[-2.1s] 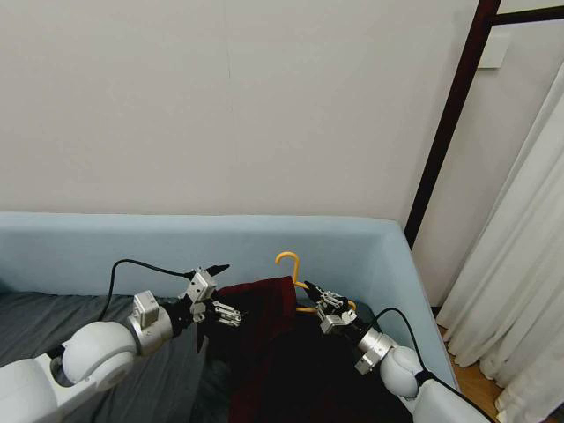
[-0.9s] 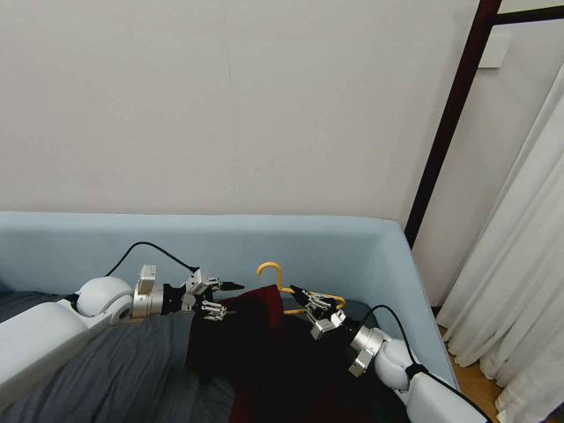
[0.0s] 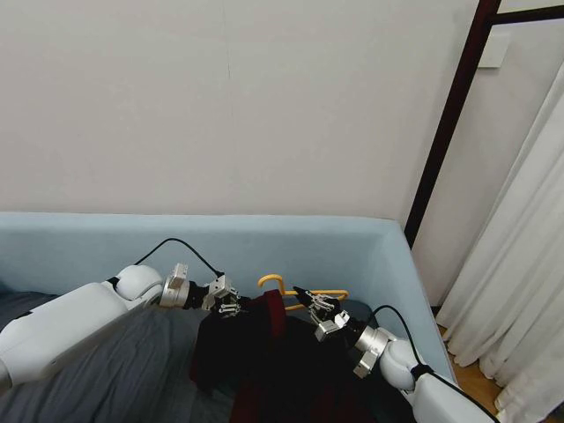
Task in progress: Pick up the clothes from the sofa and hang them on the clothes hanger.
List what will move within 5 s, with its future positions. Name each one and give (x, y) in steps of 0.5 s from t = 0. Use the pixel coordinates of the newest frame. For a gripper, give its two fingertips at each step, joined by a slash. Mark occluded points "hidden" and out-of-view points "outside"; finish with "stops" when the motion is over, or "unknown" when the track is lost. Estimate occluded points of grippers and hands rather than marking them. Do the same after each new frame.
dark red shirt: (284, 370) (284, 370) (284, 370) (283, 370) (282, 370) (281, 370) (279, 368) (277, 370) (275, 372) (273, 373) (270, 374)
yellow clothes hanger: (279, 300) (279, 299) (279, 299) (277, 300) (276, 301) (272, 302) (264, 296) (257, 298) (253, 303) (248, 304) (243, 306)
robot's left gripper: (257, 306)/(257, 309) (256, 302)/(256, 305) (257, 299)/(259, 316) (257, 293)/(259, 317) (255, 298)/(256, 311) (252, 306)/(252, 307) (246, 301)/(246, 302) (235, 303)/(235, 303) (240, 313)/(240, 313) (228, 316)/(228, 316) (224, 316)/(224, 317)
robot's right gripper: (297, 290)/(296, 291) (297, 289)/(296, 290) (295, 289)/(295, 291) (295, 290)/(294, 291) (294, 292)/(293, 293) (292, 292)/(291, 294) (290, 292)/(287, 296) (309, 295)/(295, 315) (351, 306)/(330, 329) (327, 306)/(312, 330) (319, 314)/(309, 340)

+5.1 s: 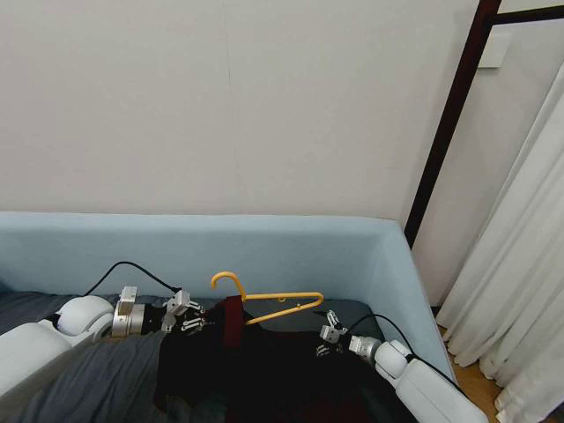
dark red shirt: (270, 374) (269, 373) (268, 373) (268, 372) (267, 367) (262, 361) (261, 355) (263, 352) (269, 348) (272, 341) (282, 334)
yellow clothes hanger: (242, 306) (243, 304) (240, 306) (236, 306) (230, 305) (224, 306) (223, 305) (227, 309) (235, 312) (246, 303) (269, 289)
robot's left gripper: (224, 317)/(224, 317) (224, 315)/(224, 316) (221, 316)/(221, 317) (217, 316)/(217, 316) (211, 317)/(211, 318) (204, 318)/(204, 319) (202, 314)/(202, 315) (204, 312)/(204, 313) (211, 321)/(211, 322) (223, 310)/(223, 310) (253, 300)/(253, 300)
robot's right gripper: (317, 314)/(308, 340) (310, 328)/(307, 342) (308, 335)/(308, 335) (310, 324)/(310, 324) (324, 301)/(324, 301) (321, 274)/(321, 274) (334, 252)/(334, 252) (343, 245)/(343, 245) (344, 238)/(344, 238) (334, 233)/(334, 233) (341, 230)/(341, 230)

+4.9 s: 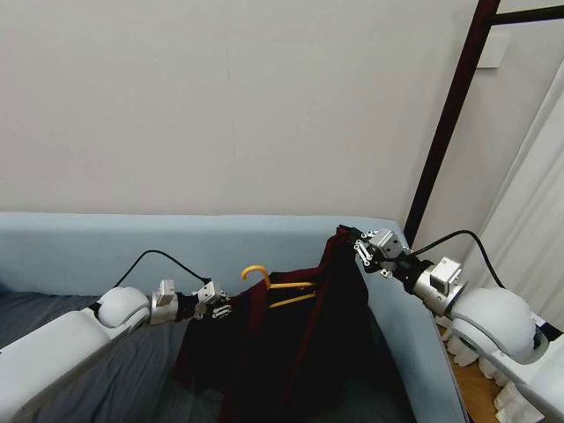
dark red shirt: (282, 335) (284, 325) (284, 315) (283, 303) (282, 295) (282, 293) (284, 298) (287, 303) (289, 305) (290, 307) (294, 308)
yellow clothes hanger: (267, 293) (280, 266) (282, 244) (278, 225) (276, 213) (278, 211) (285, 222) (291, 231) (294, 235) (296, 238) (303, 240)
robot's left gripper: (248, 302)/(248, 303) (267, 284)/(268, 285) (266, 246)/(266, 246) (255, 229)/(255, 230) (250, 222)/(250, 223) (254, 217)/(254, 218) (260, 228)/(260, 229) (265, 236)/(265, 236) (267, 239)/(267, 240) (267, 241)/(267, 242) (272, 245)/(272, 245)
robot's right gripper: (341, 229)/(341, 229) (335, 237)/(335, 237) (324, 271)/(324, 271) (326, 277)/(326, 278) (316, 294)/(315, 294) (327, 297)/(310, 314) (366, 250)/(331, 265) (358, 247)/(324, 262) (346, 251)/(323, 262) (335, 258)/(331, 260) (348, 257)/(348, 257)

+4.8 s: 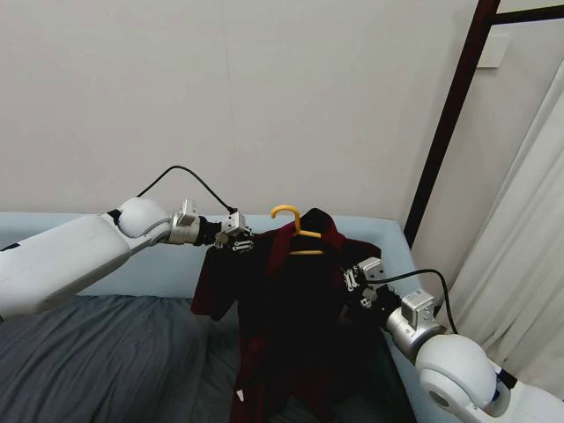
dark red shirt: (291, 308) (299, 310) (310, 310) (316, 309) (312, 306) (300, 303) (287, 306) (301, 320) (307, 328) (308, 333) (308, 335)
yellow clothes hanger: (298, 240) (312, 241) (329, 240) (336, 239) (327, 236) (307, 233) (288, 242) (308, 260) (313, 271) (313, 280) (311, 282)
robot's left gripper: (271, 243)/(271, 244) (280, 246)/(280, 247) (304, 244)/(304, 245) (313, 244)/(313, 245) (304, 242)/(304, 243) (273, 240)/(274, 240) (258, 246)/(258, 247) (284, 262)/(284, 263) (289, 270)/(289, 271) (289, 278)/(289, 279) (289, 279)/(288, 280)
robot's right gripper: (338, 258)/(338, 258) (360, 252)/(360, 252) (374, 251)/(374, 251) (357, 252)/(357, 252) (355, 261)/(345, 272) (363, 269)/(338, 297) (372, 251)/(347, 286) (377, 259)/(357, 294) (378, 280)/(366, 308) (371, 296)/(367, 304) (366, 306)/(365, 309)

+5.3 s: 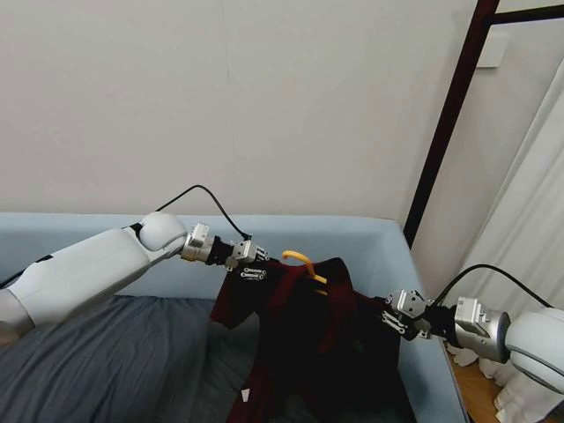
dark red shirt: (307, 334) (305, 328) (303, 322) (301, 315) (303, 301) (297, 298) (298, 298) (297, 298) (298, 298) (299, 297) (302, 296)
yellow clothes hanger: (310, 280) (306, 270) (301, 260) (297, 249) (302, 226) (296, 223) stops
robot's left gripper: (284, 267)/(282, 277) (266, 235)/(264, 264) (244, 218)/(246, 254) (214, 216)/(228, 248) (217, 211)/(243, 230) (237, 219)/(262, 233) (239, 219)/(261, 232) (242, 215)/(260, 225) (248, 218)/(251, 220) (263, 215)/(263, 215) (278, 217)/(278, 218)
robot's right gripper: (366, 303)/(365, 306) (365, 298)/(364, 301) (354, 296)/(353, 299) (345, 273)/(343, 275) (349, 249)/(347, 251) (344, 247)/(341, 249) stops

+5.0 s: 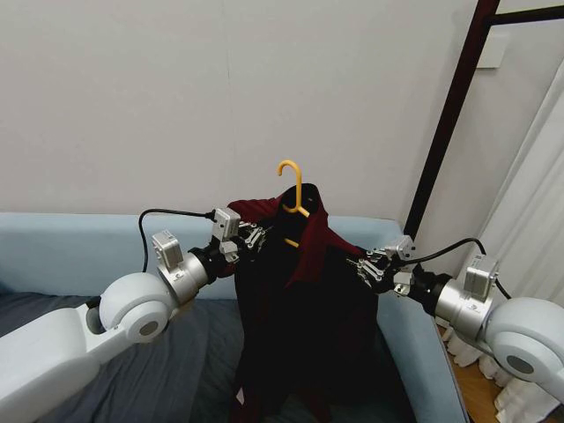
dark red shirt: (302, 296) (303, 295) (317, 276) (364, 250) (418, 224) (456, 214) (489, 208) (520, 201) (524, 182) (521, 180) (526, 193)
yellow clothes hanger: (296, 224) (298, 221) (323, 196) (378, 165) (440, 134) (495, 112) (550, 92) hidden (558, 67) hidden hidden
robot's left gripper: (278, 217)/(278, 218) (260, 209)/(272, 215) (205, 215)/(238, 225) (166, 258)/(202, 259) (157, 309)/(195, 311) (145, 342)/(185, 338) (154, 347)/(196, 343) stops
robot's right gripper: (341, 249)/(339, 250) (342, 245)/(340, 247) (365, 220)/(363, 222) (428, 178)/(424, 179) (476, 165)/(472, 166) outside/(558, 127) outside outside outside outside outside

